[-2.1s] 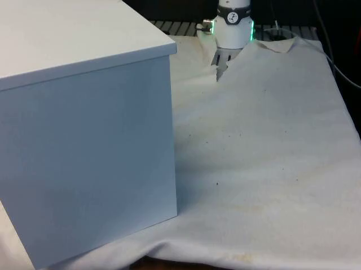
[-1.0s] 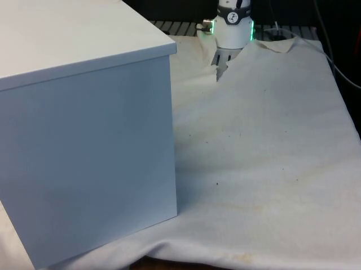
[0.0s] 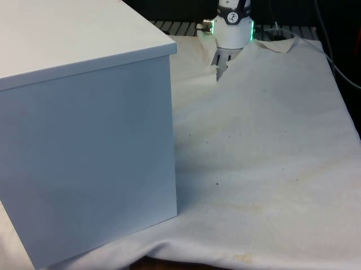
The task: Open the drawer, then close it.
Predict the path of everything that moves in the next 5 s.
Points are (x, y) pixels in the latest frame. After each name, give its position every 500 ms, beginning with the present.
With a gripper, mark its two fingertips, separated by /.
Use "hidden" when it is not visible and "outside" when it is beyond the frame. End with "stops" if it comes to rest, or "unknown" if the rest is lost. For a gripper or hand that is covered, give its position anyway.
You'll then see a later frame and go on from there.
black robot gripper: (198, 1)/(240, 10) (200, 5)/(242, 15) (197, 11)/(239, 23) (189, 17)/(231, 30) (178, 20)/(219, 33) (167, 22)/(208, 36) (158, 25)/(197, 40) (148, 30)/(186, 46) (140, 36)/(172, 52) (143, 39)/(156, 49) (153, 40)/(158, 44)

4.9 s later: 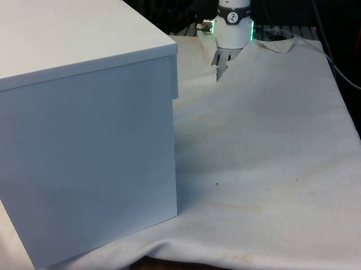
white drawer: (102, 57) (124, 52) (144, 48) (160, 45) (177, 42) (184, 41) (184, 47) (182, 56) stops
black robot gripper: (149, 41)/(154, 45) (171, 37)/(176, 41) (190, 34)/(195, 37) (206, 31)/(211, 35) (222, 29)/(227, 32) (228, 28)/(233, 31) (224, 29)/(236, 35) (217, 29)/(240, 40) (223, 32)/(254, 46) (237, 48)/(264, 62) (242, 56)/(262, 66)

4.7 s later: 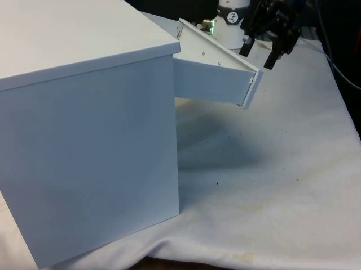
white drawer: (182, 56) (182, 56) (182, 56) (182, 56) (180, 55) (172, 50) (161, 46) (142, 47) (123, 50) (107, 53) (100, 55)
black robot gripper: (243, 55)/(268, 67) (242, 56)/(257, 64) (241, 57)/(247, 61) (230, 51)/(234, 53) (219, 41)/(223, 44) (214, 28)/(218, 30) (204, 19)/(208, 21) (188, 19)/(192, 22) (170, 21)/(174, 24) (154, 23)/(158, 26) (150, 25)/(154, 27)

